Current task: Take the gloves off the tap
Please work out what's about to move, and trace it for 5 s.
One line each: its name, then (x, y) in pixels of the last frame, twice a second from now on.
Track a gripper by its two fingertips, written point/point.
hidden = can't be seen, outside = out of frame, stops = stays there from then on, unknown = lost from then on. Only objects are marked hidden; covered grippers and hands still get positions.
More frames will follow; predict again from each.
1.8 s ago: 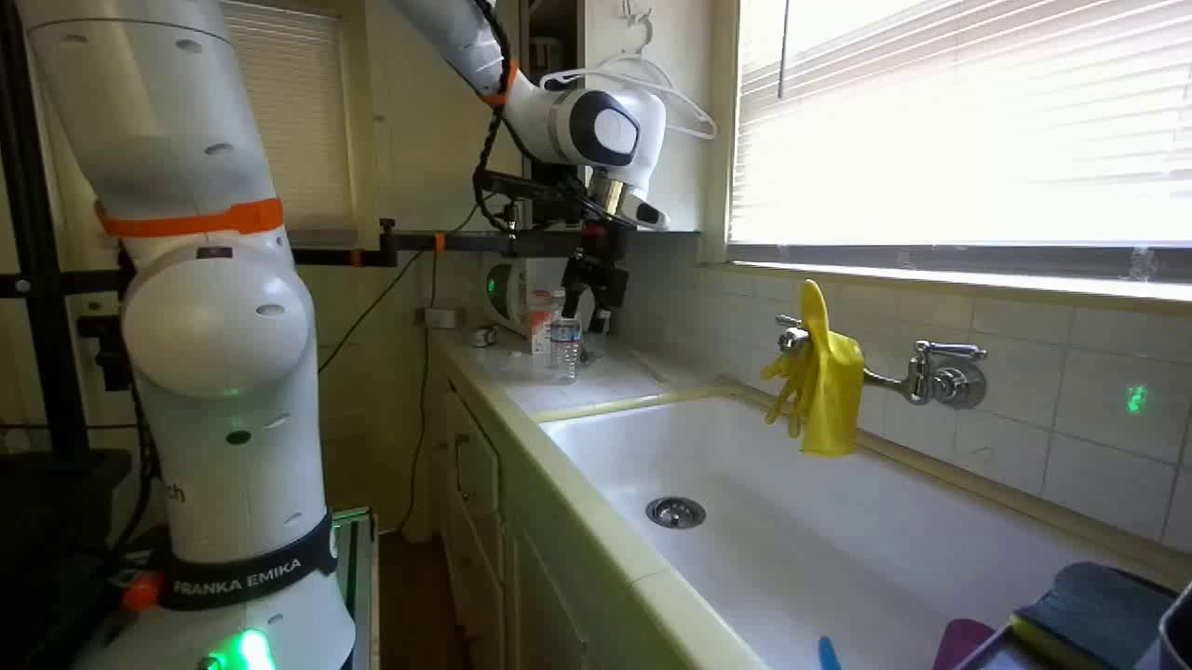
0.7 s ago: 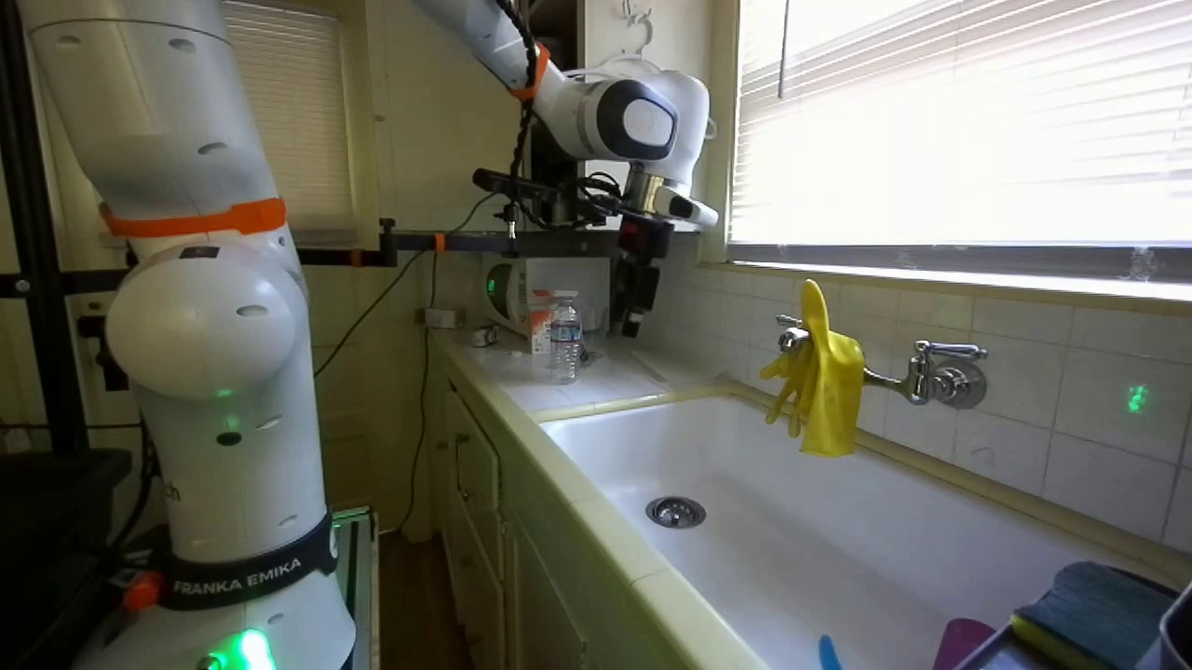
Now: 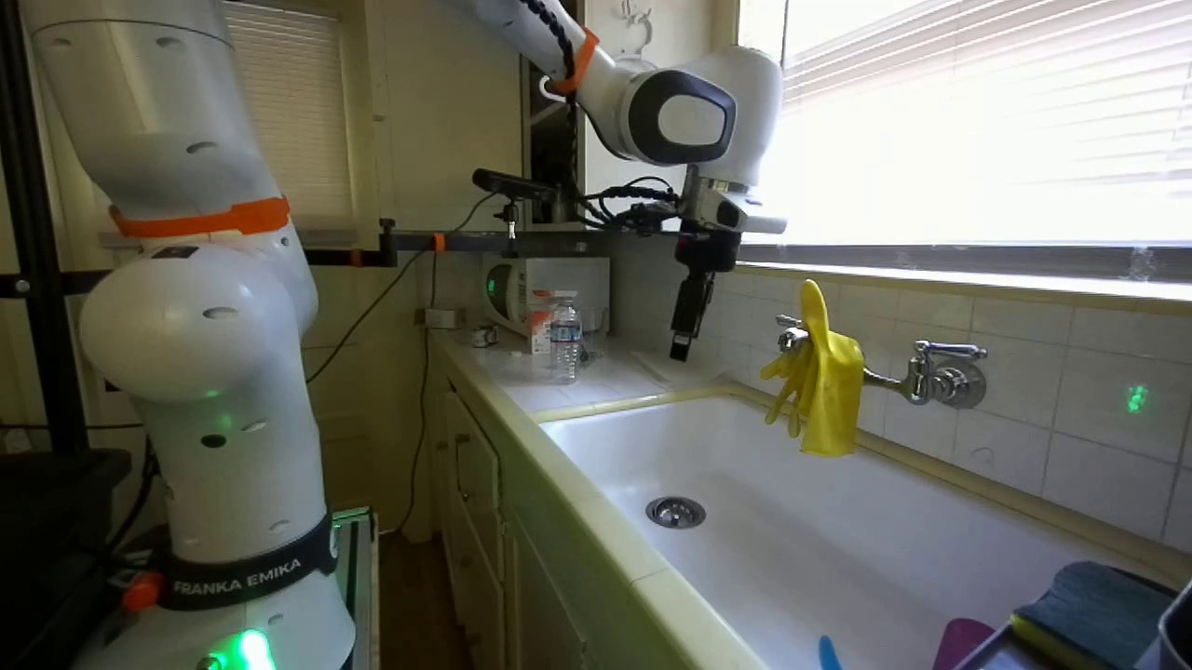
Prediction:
gripper: (678, 360)/(688, 338) (698, 363)/(720, 338) (722, 359)/(753, 332) (764, 369)/(811, 339) (778, 379)/(834, 353) (784, 389)/(843, 369) (786, 397)/(847, 381) (785, 403)/(846, 391) (792, 402)/(852, 391) (803, 407)/(843, 399) (827, 405)/(832, 404)

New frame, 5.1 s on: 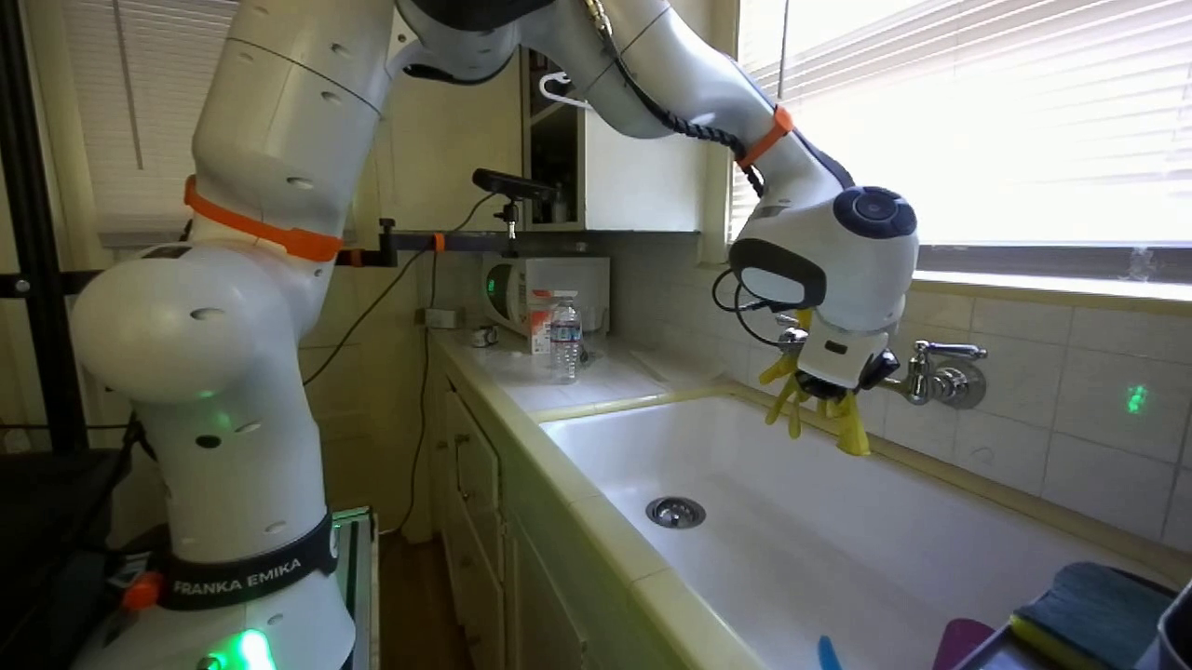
yellow rubber glove: (816, 378) (823, 373) (827, 362) (829, 345) (829, 330) (816, 322) (781, 339) (751, 352) (722, 358) (682, 369) (635, 383)
yellow rubber glove: (821, 374) (828, 369) (835, 357) (836, 340) (836, 324) (823, 316) (791, 328) (761, 340) (730, 346) (690, 356) (644, 369)
gripper: (836, 404)/(838, 404) (856, 389)/(858, 388) (857, 357)/(858, 356) (863, 329)/(864, 329) (858, 307)/(859, 306) (840, 296)/(841, 295) (808, 288)/(809, 287) (772, 296)/(773, 295) (723, 308)/(724, 307) (679, 323)/(679, 322) (622, 340)/(622, 339)

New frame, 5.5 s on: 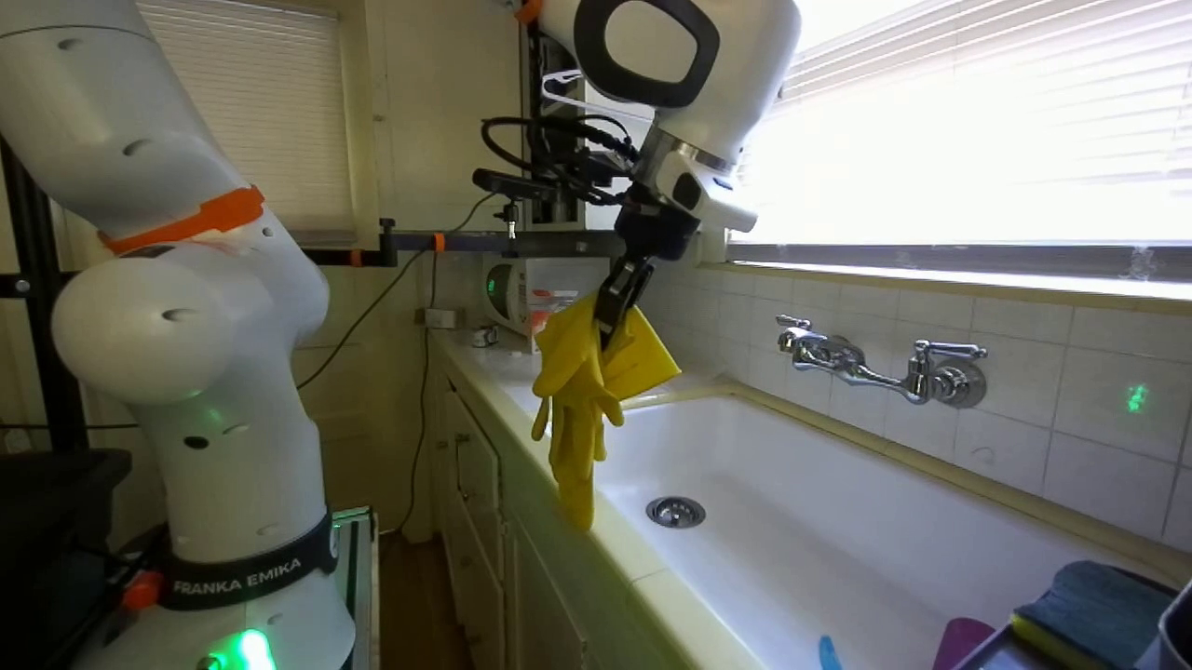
yellow rubber glove: (590, 396) (572, 423) (573, 449) (600, 480) (628, 510) (642, 531) (650, 537) (648, 542) (645, 546) (644, 550) (643, 555)
yellow rubber glove: (602, 381) (585, 407) (587, 432) (615, 463) (649, 495) (672, 516) (685, 524) (683, 529) (681, 534) (680, 539) (681, 544)
gripper: (596, 349)/(596, 349) (578, 374)/(578, 373) (584, 401)/(585, 401) (613, 432)/(613, 432) (660, 466)/(661, 465) (699, 491)/(700, 491) (726, 503)/(727, 502) (719, 512)/(720, 511) (716, 517)/(717, 517) (714, 526)/(715, 525) (706, 532)/(713, 527)

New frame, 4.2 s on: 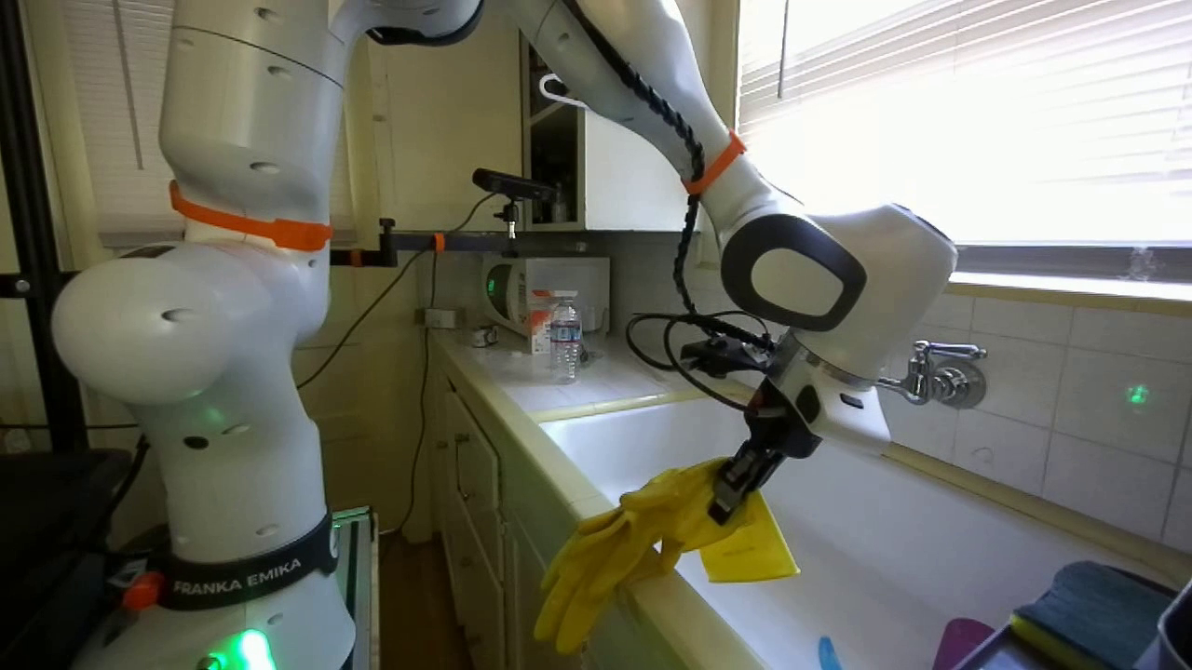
yellow rubber glove: (644, 547) (643, 552) (640, 558) (621, 572) stops
yellow rubber glove: (680, 536) (681, 541) (684, 551) (703, 596) (711, 611) stops
gripper: (715, 520)/(716, 519) (711, 529)/(712, 528) (704, 536)/(719, 525) (698, 541)/(732, 519) (701, 541)/(736, 519) (717, 526)/(750, 502) (715, 528)/(746, 503) (727, 556)/(744, 521) (735, 590)/(740, 546) (735, 601)/(733, 555) (731, 611)/(729, 581)

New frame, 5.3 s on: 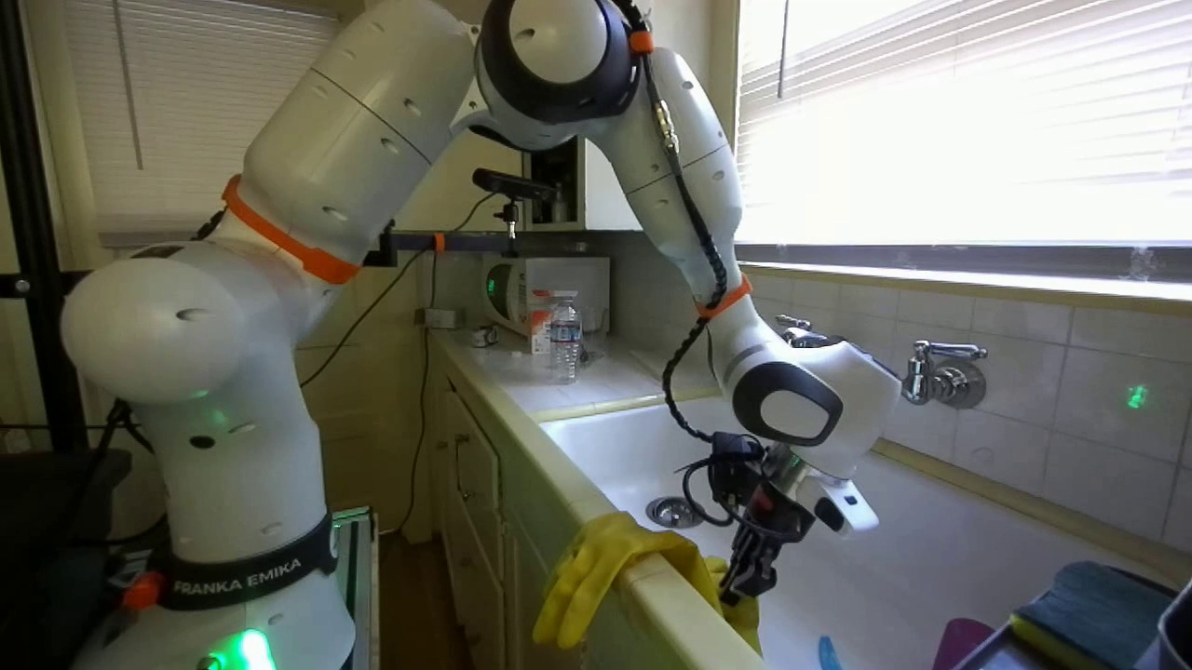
yellow rubber glove: (719, 618) (722, 618) (738, 606) (757, 574) (783, 536) (786, 481) (737, 453) (682, 464) (660, 494) (643, 523) (641, 538)
gripper: (726, 602)/(725, 590) (726, 585)/(726, 584) (724, 552)/(724, 551) (728, 516)/(727, 515) (752, 478)/(752, 477) (766, 419)/(765, 419) (718, 389)/(717, 388) (660, 398)/(659, 398) (644, 420)/(642, 420) (637, 455)/(636, 454) (632, 469)/(630, 468)

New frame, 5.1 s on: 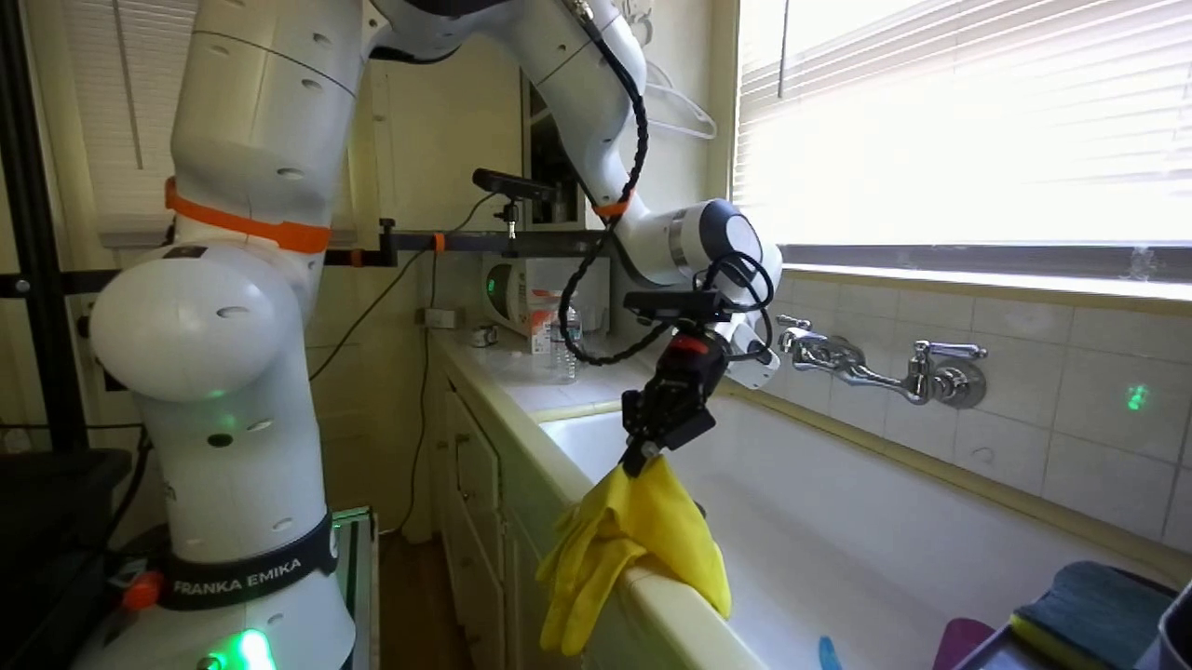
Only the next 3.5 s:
gripper: (630, 472)/(629, 472) (634, 485)/(618, 479) (652, 485)/(609, 471) (657, 481)/(608, 464) (678, 464)/(630, 449) (699, 449)/(656, 433) (710, 421)/(672, 408) (716, 388)/(682, 379)

